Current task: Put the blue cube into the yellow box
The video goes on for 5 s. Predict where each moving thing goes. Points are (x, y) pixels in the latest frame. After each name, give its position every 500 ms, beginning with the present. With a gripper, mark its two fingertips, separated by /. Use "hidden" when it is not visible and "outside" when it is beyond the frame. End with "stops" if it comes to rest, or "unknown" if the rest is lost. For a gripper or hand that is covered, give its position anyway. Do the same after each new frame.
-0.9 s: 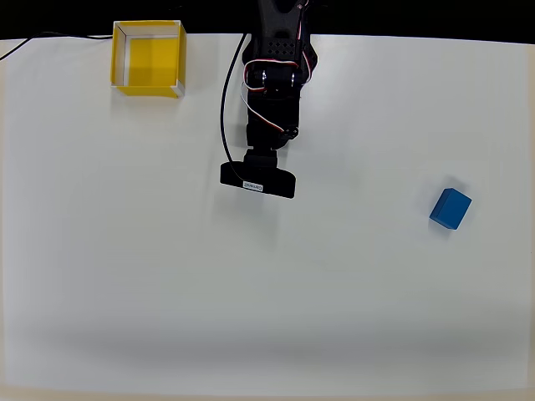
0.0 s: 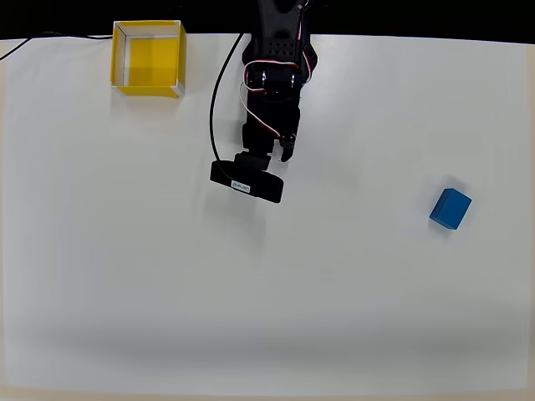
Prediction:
blue cube: (451, 209) (451, 209) (451, 209) (451, 209) (451, 209) (451, 209) (451, 209) (451, 209) (448, 207) (438, 218) (399, 271)
gripper: (266, 160)/(277, 162) (283, 194)/(324, 208) (324, 246)/(373, 267) (388, 241)/(438, 264) (422, 218)/(471, 239) (431, 205)/(478, 224) (431, 205)/(476, 223) (432, 203)/(473, 218) (433, 201)/(459, 208) (427, 208)/(448, 211) (388, 264)/(413, 266)

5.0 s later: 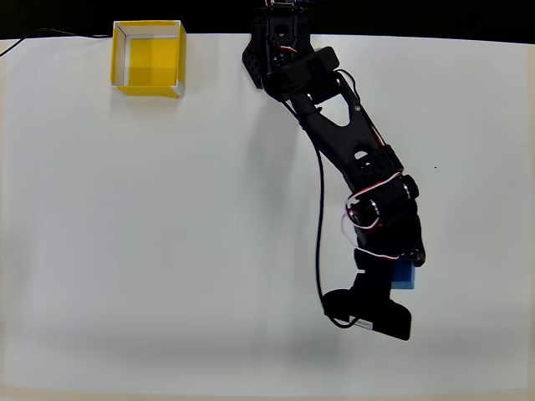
blue cube: (399, 271) (239, 280) (142, 212) (106, 119) (104, 62) (132, 57) (145, 55) (144, 63) stops
gripper: (388, 264)/(413, 266) (234, 274)/(259, 283) (138, 207)/(156, 224) (105, 108)/(113, 130) (107, 55)/(108, 78) (136, 51)/(135, 72) (152, 49)/(150, 70) (153, 43)/(151, 84) (181, 31)/(184, 73) (183, 68)/(183, 69) (234, 150)/(234, 150)

